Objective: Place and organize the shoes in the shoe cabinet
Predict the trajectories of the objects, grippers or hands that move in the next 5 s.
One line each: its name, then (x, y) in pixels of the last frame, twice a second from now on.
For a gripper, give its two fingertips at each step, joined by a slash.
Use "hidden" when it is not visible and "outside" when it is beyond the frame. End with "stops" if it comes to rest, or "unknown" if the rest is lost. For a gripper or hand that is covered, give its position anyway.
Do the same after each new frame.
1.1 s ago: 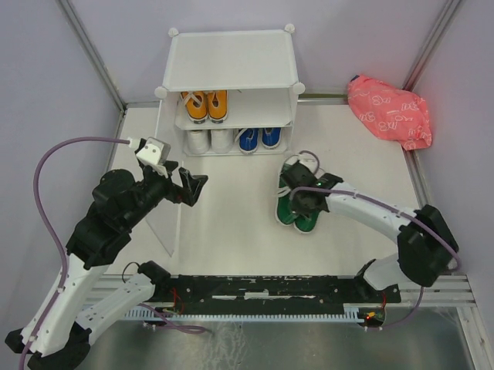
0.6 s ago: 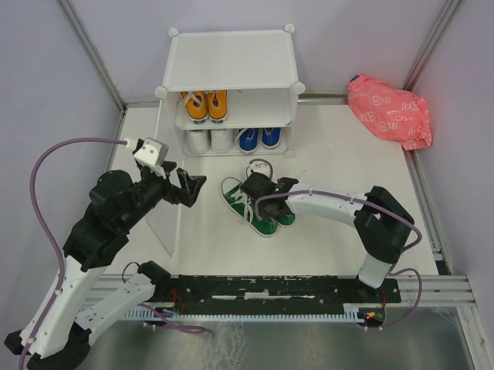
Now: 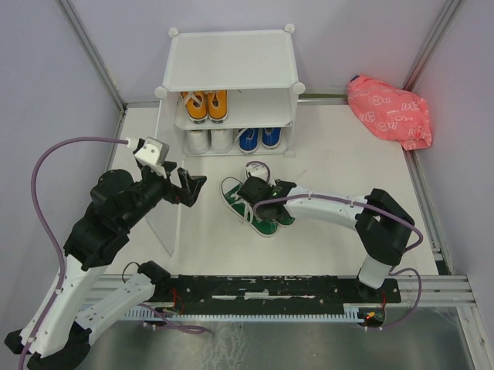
green sneaker: (249, 207) (249, 206) (249, 197) (244, 143) (243, 117) (244, 108) stops
green sneaker: (272, 196) (271, 195) (272, 188) (270, 136) (269, 115) (268, 107) (269, 107) (269, 106) (269, 104) (270, 102) (273, 98)
robot's right gripper: (265, 213)/(281, 206) (270, 215)/(276, 212) (271, 205)/(271, 205) (267, 156)/(267, 156) (262, 125)/(262, 125) (257, 114)/(266, 113) (251, 113)/(272, 112) (261, 98)/(284, 97) (263, 120)/(282, 117) (273, 121)/(273, 121) (276, 109)/(276, 109)

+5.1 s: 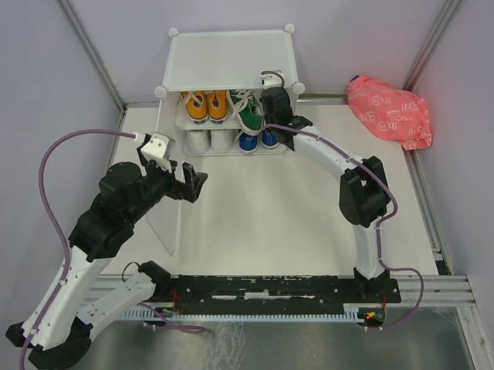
translucent white cabinet door: (165, 183) (165, 183) (165, 183) (165, 183) (165, 183) (165, 183) (165, 183) (165, 183) (165, 183) (165, 183) (194, 172)
robot's left gripper: (178, 163)/(206, 174) (177, 162)/(205, 173) (178, 162)/(207, 173) (179, 164)/(207, 175) (177, 164)/(205, 175) (177, 165)/(205, 176) (177, 163)/(205, 174) (167, 140)/(199, 149) (145, 132)/(180, 133) (134, 155)/(168, 152) (168, 149)/(199, 148)
robot's right gripper: (277, 108)/(277, 108) (272, 108)/(286, 105) (273, 120)/(290, 114) (254, 123)/(269, 117) (251, 122)/(253, 122) (244, 115)/(244, 115) (244, 114)/(261, 107) (264, 120)/(291, 113) (298, 154)/(327, 152) (307, 160)/(336, 158) (322, 168)/(353, 167)

